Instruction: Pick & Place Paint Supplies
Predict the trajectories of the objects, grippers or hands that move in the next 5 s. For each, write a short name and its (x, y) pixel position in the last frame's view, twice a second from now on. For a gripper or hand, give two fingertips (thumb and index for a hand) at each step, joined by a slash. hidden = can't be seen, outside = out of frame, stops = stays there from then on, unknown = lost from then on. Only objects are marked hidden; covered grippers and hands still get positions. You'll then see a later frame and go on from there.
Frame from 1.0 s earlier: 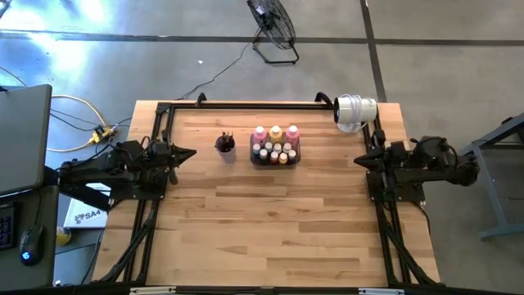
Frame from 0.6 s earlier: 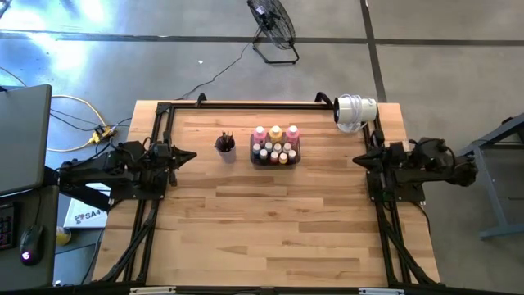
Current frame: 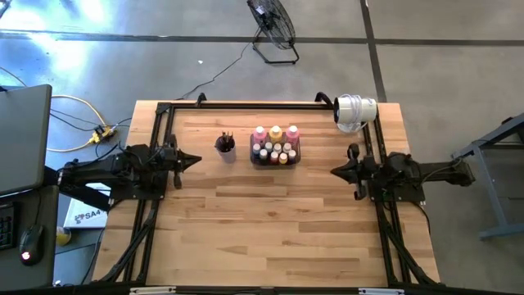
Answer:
human hand: outside outside outside outside outside outside (0, 251)/(4, 239) (10, 247)/(17, 233) (17, 245)/(28, 229) (19, 245)/(31, 231) (22, 246)/(35, 233)
robot's right gripper: (331, 171)/(331, 171) (329, 167)/(329, 167) (331, 156)/(331, 156) stops

